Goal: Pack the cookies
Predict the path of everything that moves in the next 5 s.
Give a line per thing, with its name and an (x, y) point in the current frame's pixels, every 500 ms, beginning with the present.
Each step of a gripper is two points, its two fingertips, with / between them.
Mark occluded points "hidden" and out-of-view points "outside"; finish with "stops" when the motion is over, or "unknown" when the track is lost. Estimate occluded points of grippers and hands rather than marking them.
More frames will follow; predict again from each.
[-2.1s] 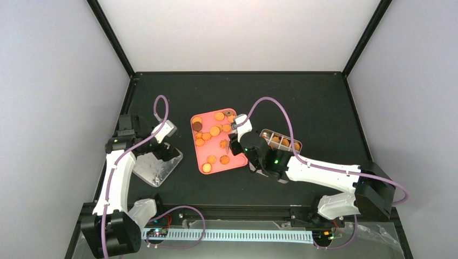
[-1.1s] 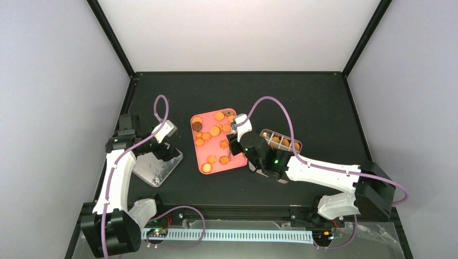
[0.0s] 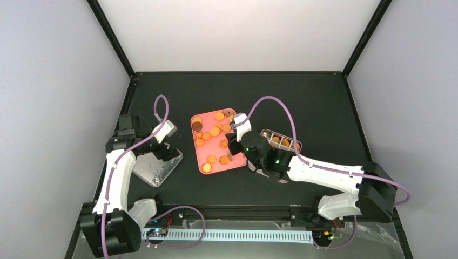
metal tongs with white handle: (235, 154) (240, 169) (244, 180) (244, 180) (244, 180) (246, 176) (245, 166) (217, 150) (216, 155) (217, 161) (216, 163)
robot's left gripper: (170, 135)/(181, 148) (171, 135)/(182, 149) (196, 145)/(199, 164) (226, 158)/(220, 176) (233, 161)/(230, 168) (231, 164)/(230, 165) (229, 161)/(229, 161) (208, 148)/(208, 148) (202, 161)/(202, 161) (195, 170)/(195, 174) (197, 171)/(196, 176)
robot's right gripper: (225, 129)/(233, 125) (222, 125)/(229, 121) (241, 144)/(248, 141) (267, 156)/(274, 155) (276, 159)/(283, 158) (275, 156)/(282, 155) (272, 148)/(282, 146) (260, 144)/(280, 139) (245, 149)/(264, 141) (239, 151)/(257, 142) (246, 153)/(262, 146)

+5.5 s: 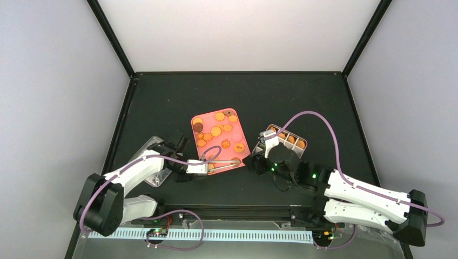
metal tongs with white handle: (215, 166) (215, 164) (213, 155) (212, 165) (212, 169) (211, 168) (211, 167) (211, 167) (215, 162) (219, 142) (224, 134)
robot's left gripper: (198, 174)/(197, 178) (199, 172)/(199, 172) (202, 151)/(202, 152) (198, 161)/(199, 163) (202, 169)/(201, 179) (203, 158)/(204, 167) (208, 168)/(208, 178) (209, 173)/(209, 177) (210, 171)/(210, 171) (213, 141)/(213, 141) (218, 138)/(218, 138)
robot's right gripper: (243, 153)/(260, 146) (243, 152)/(259, 145) (241, 148)/(256, 140) (235, 153)/(249, 144) (237, 152)/(251, 144) (241, 152)/(255, 145) (243, 151)/(257, 144) (244, 151)/(259, 145) (246, 151)/(261, 144) (248, 149)/(263, 142) (232, 138)/(246, 129)

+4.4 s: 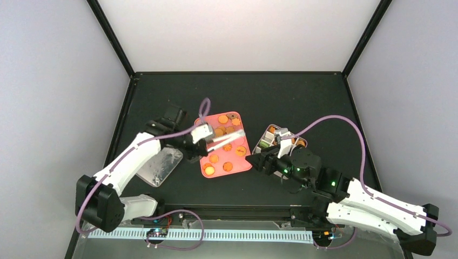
metal tongs with white handle: (218, 143) (223, 136) (224, 134) (224, 134) (225, 132) (226, 136) (226, 135) (226, 135) (226, 134) (225, 134) (222, 142)
robot's left gripper: (212, 150)/(212, 150) (219, 137)/(219, 137) (218, 142)/(217, 142) (217, 141)/(217, 142) (213, 139)/(213, 139) (213, 143)/(212, 143) (214, 141)/(214, 142) (214, 141)/(214, 142) (214, 141)/(214, 142) (214, 140)/(213, 141) (202, 127)/(207, 138)
robot's right gripper: (248, 150)/(263, 143) (235, 142)/(250, 133) (224, 130)/(236, 123) (226, 123)/(229, 121) (231, 122)/(235, 120) (236, 138)/(249, 125) (229, 135)/(240, 117) (224, 133)/(233, 120) (224, 125)/(230, 116) (222, 126)/(226, 118) (219, 134)/(226, 128)

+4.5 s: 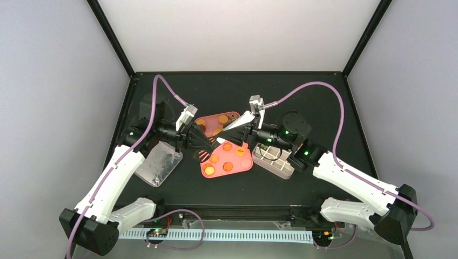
metal tongs with white handle: (225, 134) (221, 142) (217, 150) (214, 148) (214, 149) (221, 143) (229, 136) (264, 133) (266, 132) (266, 131) (253, 132)
orange cookie: (214, 159) (214, 159) (214, 159) (214, 159) (214, 159) (219, 150) (226, 139) (261, 137) (266, 138) stops
robot's left gripper: (214, 139)/(213, 141) (201, 128)/(206, 138) (177, 124)/(185, 131) (167, 124)/(175, 129) (169, 124)/(177, 130) stops
robot's right gripper: (222, 126)/(226, 119) (219, 135)/(226, 128) (211, 142)/(219, 135) (203, 137)/(211, 131) (204, 139)/(212, 134) (206, 137)/(211, 133) (223, 119)/(229, 116) (263, 115)/(270, 113) (265, 114)/(272, 112) (264, 114)/(274, 112) (248, 115)/(257, 111)

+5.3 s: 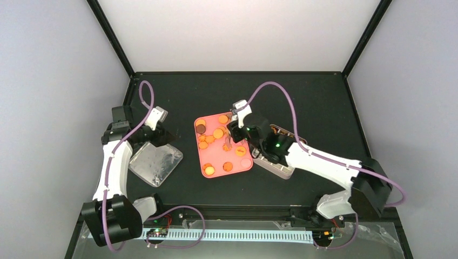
metal tongs with white handle: (232, 134) (223, 137) (225, 139) (227, 141) (226, 139) (225, 138) (229, 135) (255, 131) (285, 142) (287, 142) (290, 142)
orange flower-shaped cookie: (228, 147) (228, 147) (228, 147) (228, 147) (228, 147) (227, 146) (229, 143) (252, 134) (284, 148) (286, 149) (288, 150)
robot's right gripper: (227, 120)/(235, 116) (216, 121)/(224, 117) (217, 124)/(225, 120) (218, 125)/(224, 121) (216, 123)/(223, 119) (216, 121)/(222, 118) (217, 119)/(223, 116) (256, 111)/(263, 109) (288, 121)/(295, 121) (292, 120)/(301, 121) (291, 119)/(300, 120)

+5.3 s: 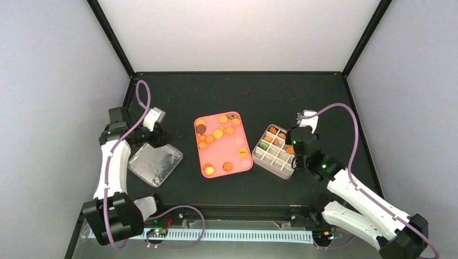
metal tongs with white handle: (291, 142) (295, 142) (293, 140) (292, 138) (293, 137) (290, 138) (279, 138) (254, 139) (229, 139) (213, 151) (207, 157)
robot's right gripper: (295, 120)/(303, 121) (300, 122)/(308, 124) (297, 121)/(305, 122) (294, 117)/(302, 117) (294, 114)/(302, 115) (294, 115)/(302, 116) (287, 116)/(295, 116) (270, 114)/(277, 113) (220, 121)/(226, 118) (209, 127)/(215, 122) (197, 143)/(204, 137)

